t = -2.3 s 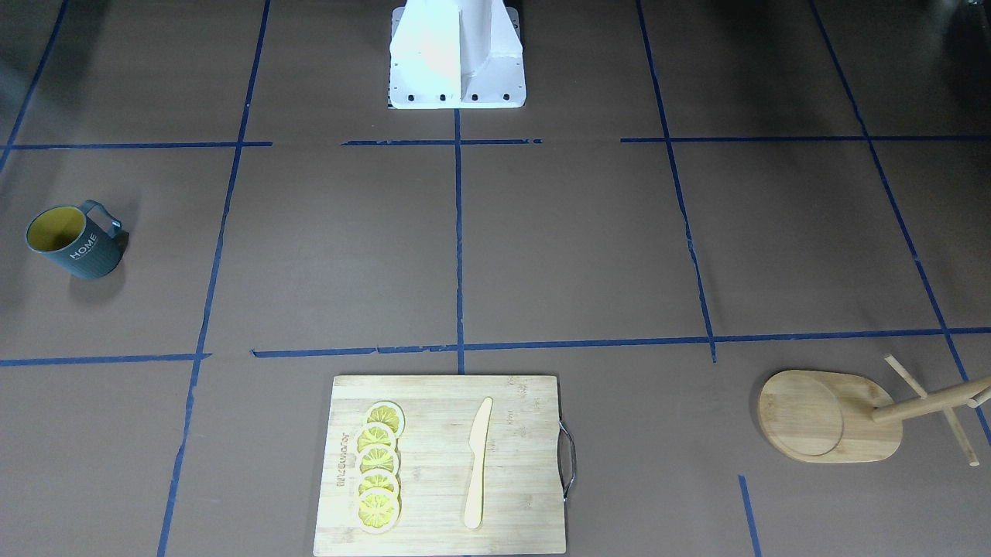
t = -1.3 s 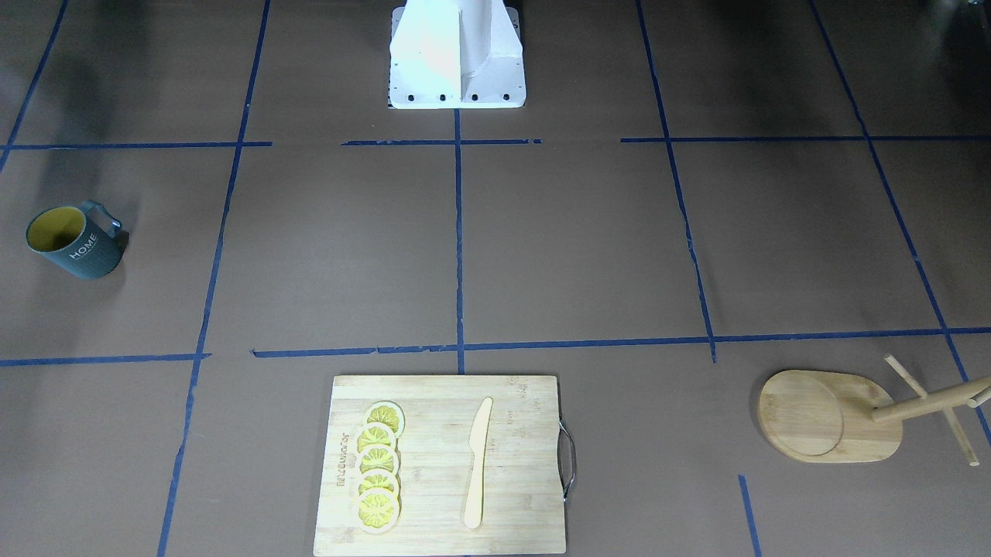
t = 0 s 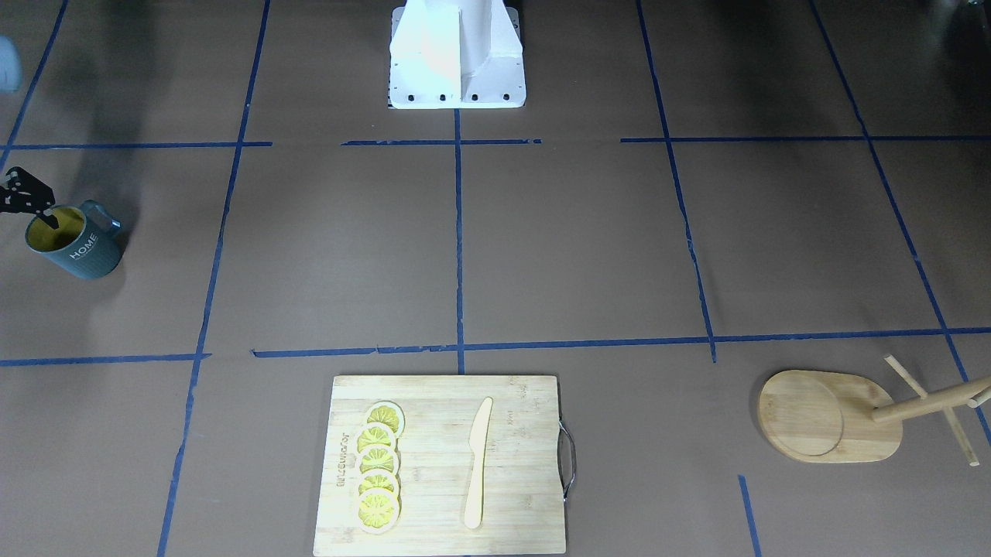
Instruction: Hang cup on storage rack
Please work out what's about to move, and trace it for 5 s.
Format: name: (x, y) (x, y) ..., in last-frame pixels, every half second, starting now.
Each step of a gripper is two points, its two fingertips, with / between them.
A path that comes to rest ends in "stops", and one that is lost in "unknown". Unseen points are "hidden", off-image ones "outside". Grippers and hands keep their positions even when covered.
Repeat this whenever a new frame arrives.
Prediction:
blue mug with yellow interior: (76, 241) (75, 239) (74, 233) (116, 227) (212, 224) (309, 220) (382, 224) (438, 234) (461, 238) stops
robot's right gripper: (44, 218)/outside (58, 220)/outside (56, 233)/(29, 244) (51, 240)/(49, 241) (103, 245)/(100, 246) (248, 238)/(245, 238) (393, 213)/(391, 212) (433, 223)/(431, 222) (454, 233)/(422, 227) (428, 204)/(366, 200) (271, 224)/(198, 231)

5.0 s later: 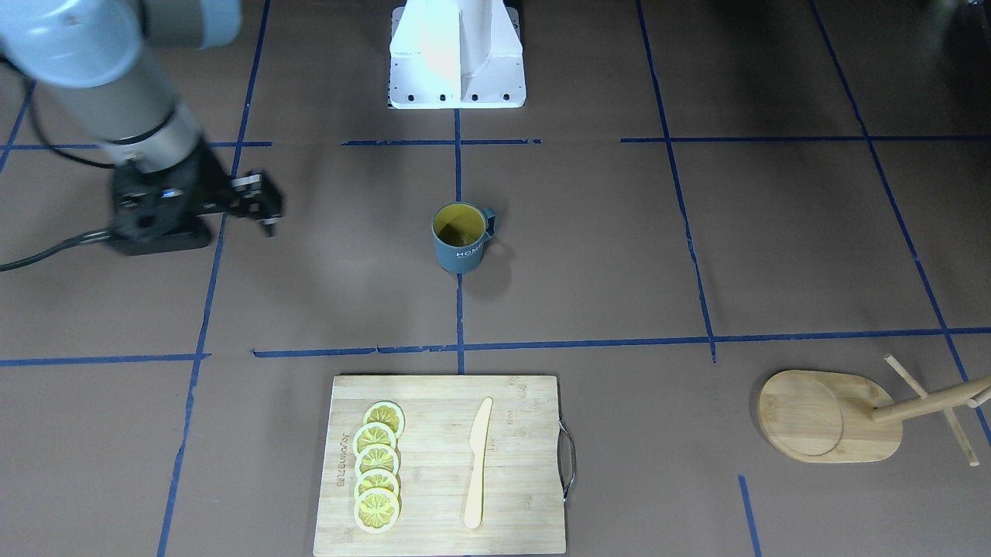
robot's left gripper: outside outside outside outside outside/(967, 201) (910, 250)/(859, 208) (765, 266)/(721, 223) (601, 244)/(567, 204) (512, 232)/(482, 193) (502, 244)/(473, 207) (490, 247)/(470, 224)
robot's right gripper: (271, 224)/(198, 231) (63, 237)/outside outside outside outside outside stops

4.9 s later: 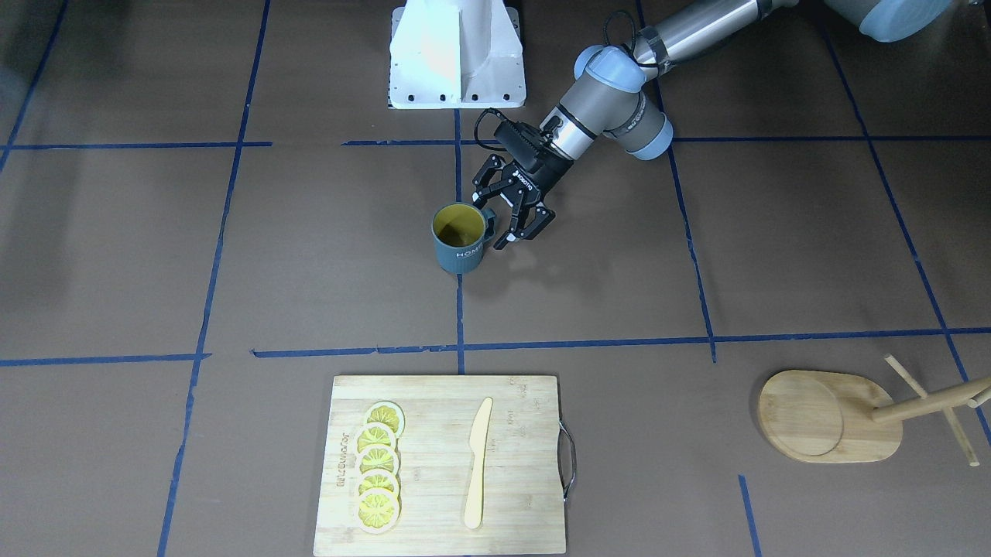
blue mug with yellow interior: (461, 238) (457, 244) (456, 236) (465, 232) (534, 268) (623, 308) (740, 356) (857, 404) (916, 427) (931, 432) (946, 436)
robot's left gripper: (495, 248)/(470, 218) (482, 242)/(471, 230) (475, 234)/(467, 226) (471, 219)/(462, 210) (513, 236)/(509, 228) (605, 273)/(610, 269) (723, 319)/(737, 319) (836, 371)/(858, 374) (912, 389)/(938, 393) (925, 393)/(950, 397) (930, 398)/(954, 401)

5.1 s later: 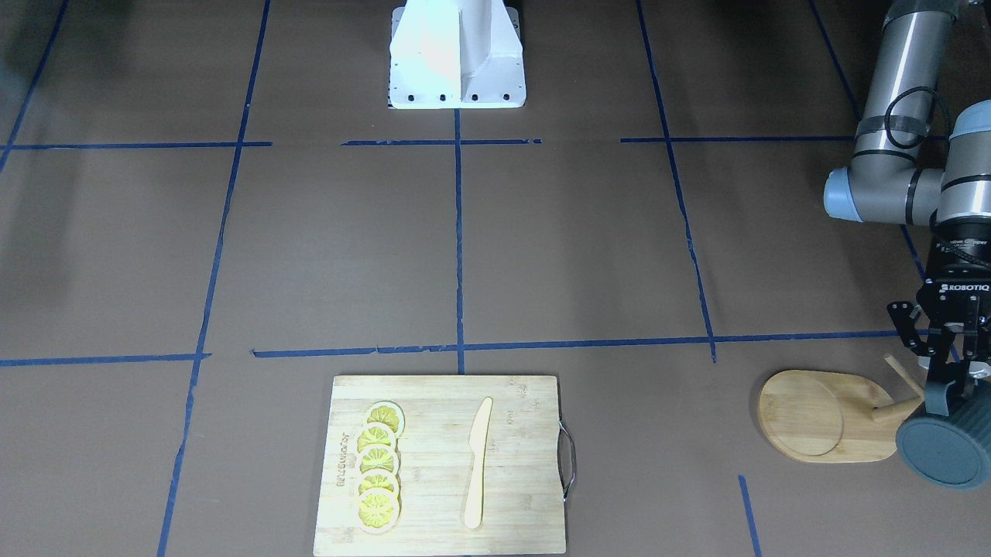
blue mug with yellow interior: (951, 438) (953, 425) (955, 413) (953, 411) stops
robot's left gripper: (932, 398)/(955, 401) (942, 381)/(965, 384) (943, 376)/(964, 379) (941, 377)/(964, 379) (929, 372)/(980, 378) (913, 357)/outside (928, 313)/outside (907, 256)/(981, 244) (880, 248)/(916, 224) (891, 260)/(878, 228) (973, 278)/(926, 248)

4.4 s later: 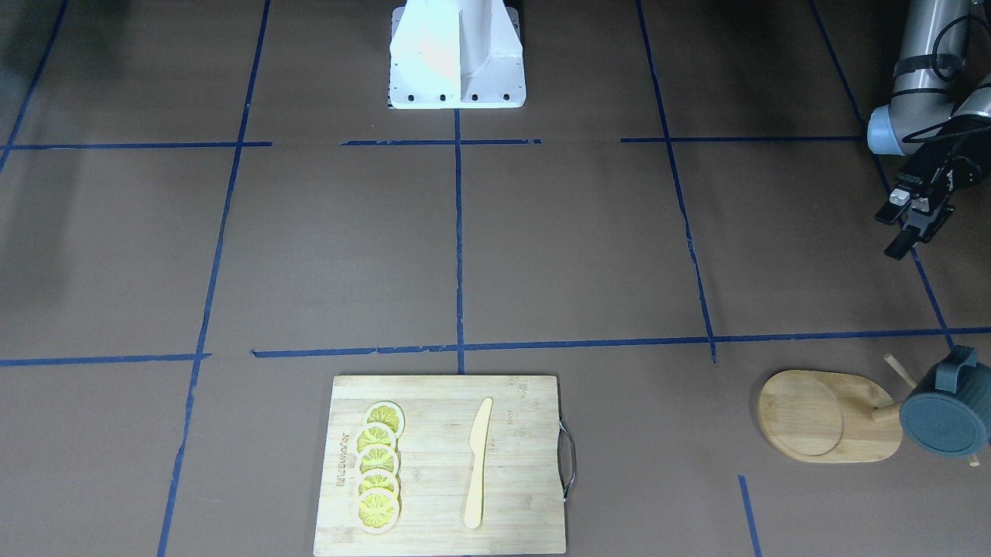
robot's left gripper: (888, 258)/(881, 226) (957, 275)/(915, 244) outside outside outside outside outside/(989, 191) outside/(989, 182) outside stops

